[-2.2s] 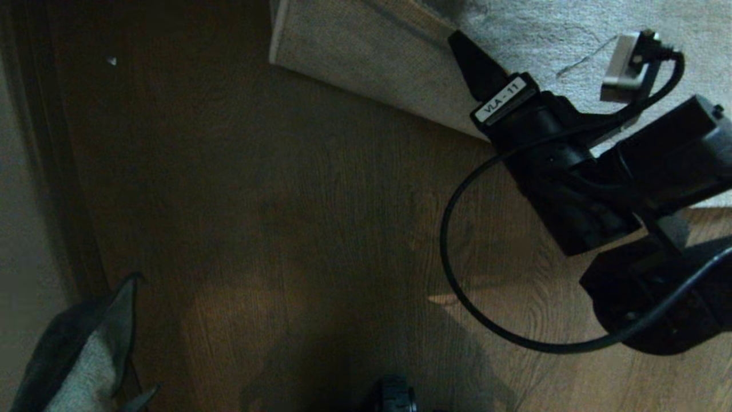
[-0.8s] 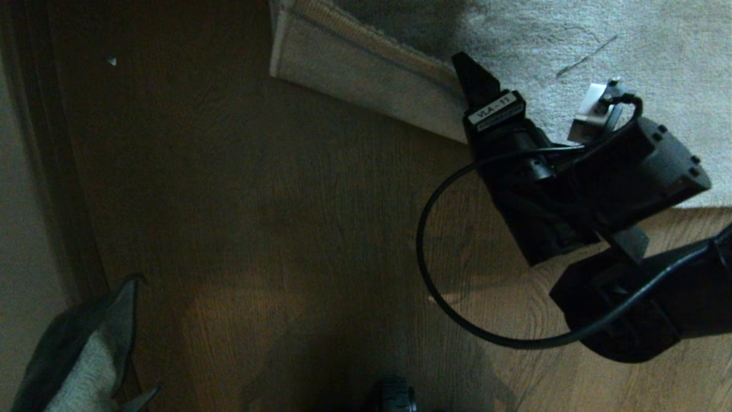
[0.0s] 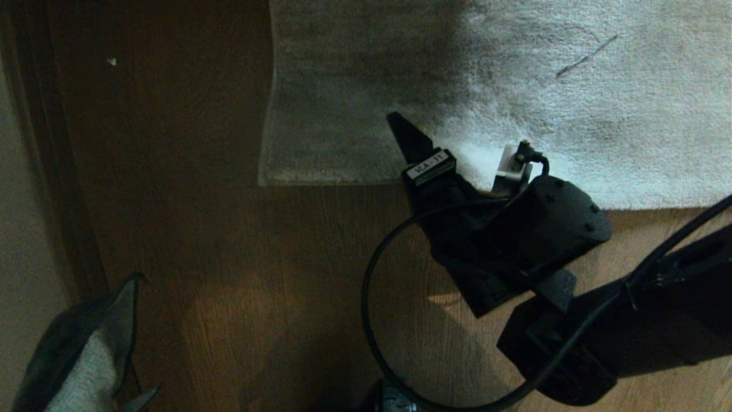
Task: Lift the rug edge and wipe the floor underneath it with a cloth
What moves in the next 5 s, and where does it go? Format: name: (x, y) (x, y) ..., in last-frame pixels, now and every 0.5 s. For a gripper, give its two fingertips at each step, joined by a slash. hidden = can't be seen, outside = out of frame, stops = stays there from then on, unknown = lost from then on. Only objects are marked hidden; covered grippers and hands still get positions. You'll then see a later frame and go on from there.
light grey rug: (506, 100) (504, 101) (503, 103) (503, 100) (503, 94) (506, 87) (515, 81) (539, 78) (567, 76) (578, 79) (577, 79)
robot's right gripper: (372, 117)/(388, 166) (372, 141)/(392, 183) (390, 137)/(408, 176) (398, 152)/(404, 163) (408, 139)/(410, 144) (432, 103)/(435, 108) (454, 94)/(457, 100) (488, 85)/(490, 91) (539, 74)/(541, 80) (559, 70)/(561, 77) (548, 63)/(549, 70)

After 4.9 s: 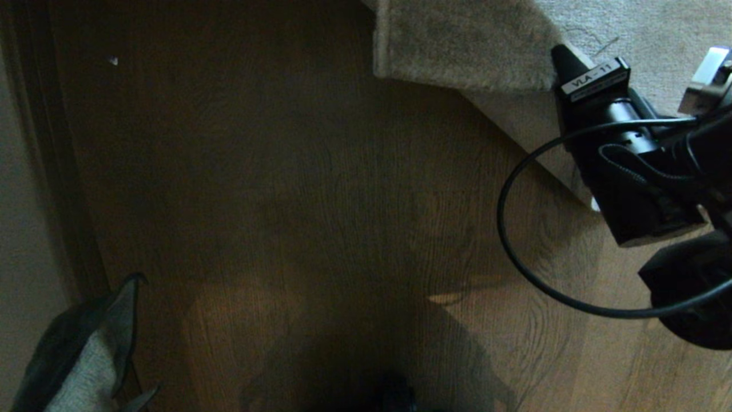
light grey rug: (578, 79) (571, 78) (566, 77) (557, 77) (546, 77) (540, 77) (538, 77) (534, 78) stops
grey-green cleaning cloth: (82, 362) (82, 362) (82, 362) (84, 362) (91, 361) (93, 356) (87, 362) (90, 362) (83, 344) (162, 321) (268, 265)
robot's left gripper: outside outside outside outside outside outside outside outside outside (123, 352)/(126, 354) (254, 282)/(256, 283)
robot's right gripper: (550, 65)/(552, 71) (538, 52)/(539, 58) (533, 40)/(534, 47) (519, 50)/(521, 56) (504, 53)/(506, 59) (496, 58)/(498, 64) (492, 60)/(495, 66) (486, 67)/(489, 72) (480, 57)/(482, 62) (477, 56)/(480, 60) (482, 46)/(485, 50)

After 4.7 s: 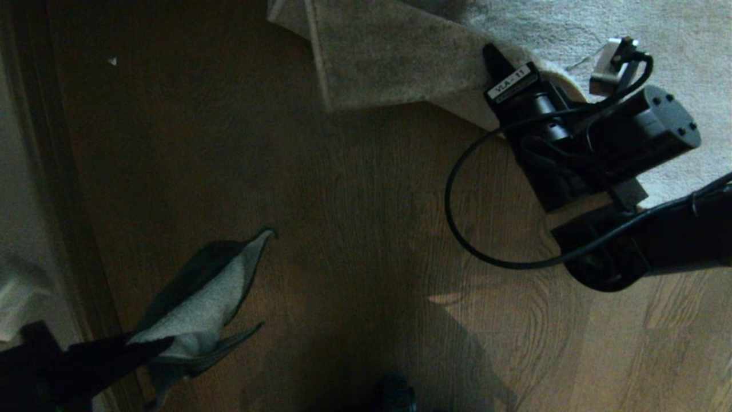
grey-green cleaning cloth: (199, 314) (288, 247) (320, 213) (347, 202) (367, 191) (365, 177) (347, 162) (327, 148) (307, 134) (337, 184) (353, 190)
robot's left gripper: (171, 332)/(173, 335) (278, 262)/(281, 263) (311, 226)/(314, 226) (345, 205)/(347, 205) (372, 195)/(375, 195) (364, 177)/(366, 176) (340, 161)/(343, 161) (323, 139)/(326, 139) (300, 138)/(303, 137) (329, 202)/(332, 202) (356, 210)/(359, 211)
robot's right gripper: (479, 53)/(481, 58) (490, 27)/(492, 33) (487, 29)/(489, 34) (486, 36)/(489, 40) (485, 44)/(487, 49) (480, 51)/(483, 55) (479, 53)/(482, 57) (478, 55)/(481, 59) (477, 56)/(480, 60) (480, 53)/(483, 57) (489, 43)/(492, 47)

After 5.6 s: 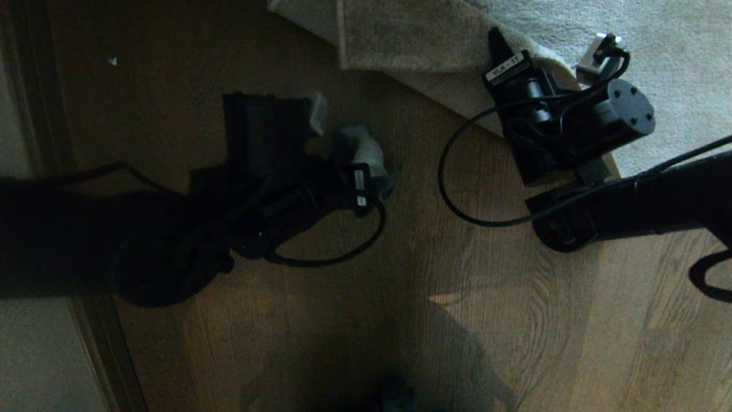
grey-green cleaning cloth: (361, 165) (343, 153) (315, 153) (284, 155) (294, 199) (336, 192) (357, 171) (354, 165) (335, 149) (298, 125) (294, 174)
robot's left gripper: (359, 173)/(362, 173) (326, 151)/(329, 151) (300, 124)/(303, 124) (266, 131)/(269, 131) (280, 219)/(283, 220) (331, 210)/(334, 210) (361, 187)/(364, 188) (351, 175)/(354, 175) (324, 152)/(327, 152) (286, 128)/(289, 128) (255, 166)/(258, 166)
robot's right gripper: (492, 40)/(495, 45) (491, 40)/(494, 45) (490, 41)/(493, 46) (488, 43)/(491, 47) (488, 44)/(490, 48) (486, 47)/(489, 52) (482, 53)/(485, 57) (483, 52)/(485, 57) (485, 48)/(488, 53) (488, 43)/(491, 47) (486, 39)/(489, 43)

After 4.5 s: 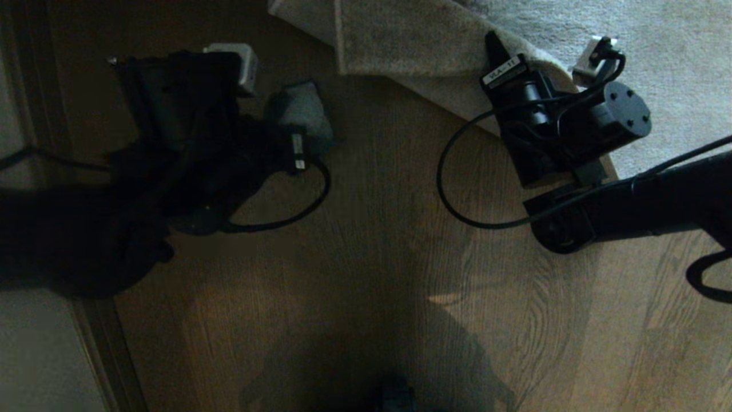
grey-green cleaning cloth: (299, 121) (294, 171) (293, 213) (315, 202) (337, 191) (333, 177) (280, 154) (262, 188) (303, 213) (358, 204) (373, 186)
robot's left gripper: (288, 128)/(291, 128) (256, 161)/(259, 161) (288, 234)/(292, 235) (361, 227)/(364, 227) (364, 206)/(367, 207) (307, 177)/(310, 177) (256, 157)/(259, 156) (231, 205)/(235, 205) (287, 240)/(290, 240) (362, 211)/(365, 211) (371, 201)/(374, 201)
robot's right gripper: (488, 43)/(490, 48) (487, 39)/(489, 43) (484, 38)/(487, 42) (480, 45)/(483, 49) (477, 50)/(480, 54) (477, 47)/(480, 51) (475, 46)/(478, 51) (473, 47)/(476, 51) (470, 54)/(473, 58) (468, 59)/(471, 63) (468, 59)/(471, 63)

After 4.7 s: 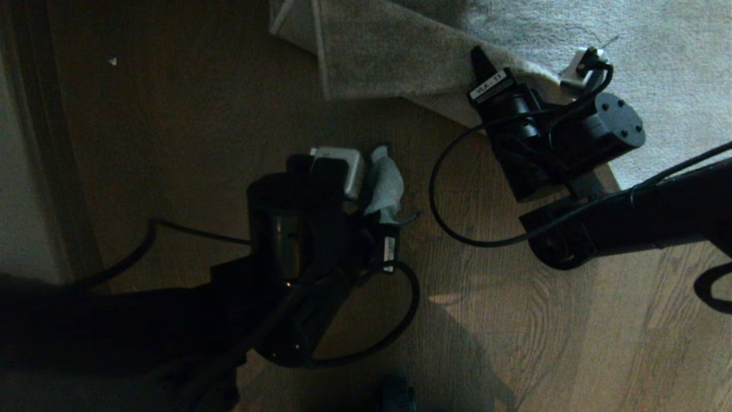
grey-green cleaning cloth: (380, 195) (366, 179) (350, 163) (316, 152) (269, 167) (222, 181) (153, 213) (126, 257) (84, 307) (77, 349) (119, 369)
robot's left gripper: (373, 212)/(377, 212) (366, 183)/(369, 183) (325, 162)/(328, 162) (289, 150)/(292, 150) (258, 172)/(261, 172) (202, 196)/(206, 196) (129, 233)/(133, 232) (91, 286)/(96, 285) (37, 345)/(43, 343) (16, 398)/(22, 396) outside
robot's right gripper: (468, 59)/(471, 63) (468, 60)/(471, 64) (463, 66)/(466, 70) (460, 70)/(463, 73) (460, 69)/(463, 73) (459, 66)/(462, 70) (450, 68)/(454, 71) (453, 68)/(456, 72) (454, 67)/(457, 71) (451, 75)/(454, 78) (450, 77)/(453, 81)

